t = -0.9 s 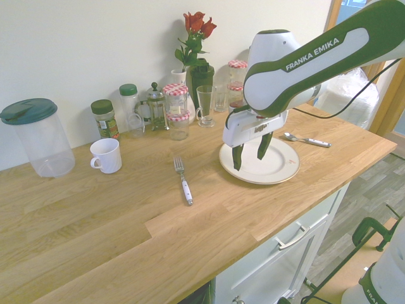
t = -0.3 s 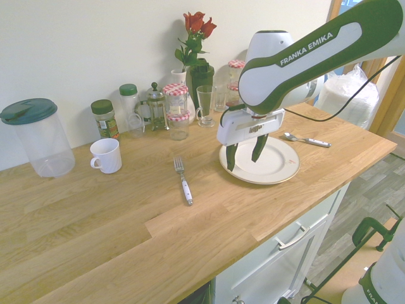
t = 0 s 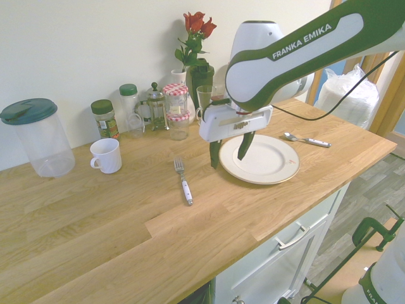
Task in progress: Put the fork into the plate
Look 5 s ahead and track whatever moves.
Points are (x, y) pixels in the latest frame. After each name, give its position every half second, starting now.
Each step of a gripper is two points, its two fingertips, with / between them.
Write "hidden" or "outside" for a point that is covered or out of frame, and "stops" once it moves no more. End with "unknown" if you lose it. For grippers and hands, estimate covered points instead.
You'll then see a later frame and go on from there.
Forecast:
fork with white handle: (184, 180) (184, 180) (184, 180) (184, 180) (183, 180) (183, 180) (187, 172) (197, 161) (225, 159) (245, 156) (252, 158)
robot gripper: (215, 169)/(240, 160) (190, 178)/(218, 170) (174, 185)/(204, 177) (172, 188)/(201, 182) (176, 189)/(196, 185) (181, 189)/(190, 187) (186, 182)/(192, 180) (196, 171)/(202, 169) (223, 167)/(229, 166) (244, 164)/(250, 163) (251, 165)/(258, 165)

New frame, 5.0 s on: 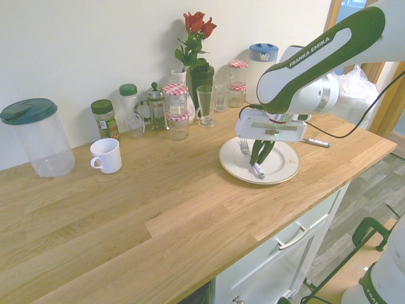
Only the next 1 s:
robot gripper: (251, 165)/(258, 165) (252, 165)/(259, 165) (254, 160)/(267, 161)

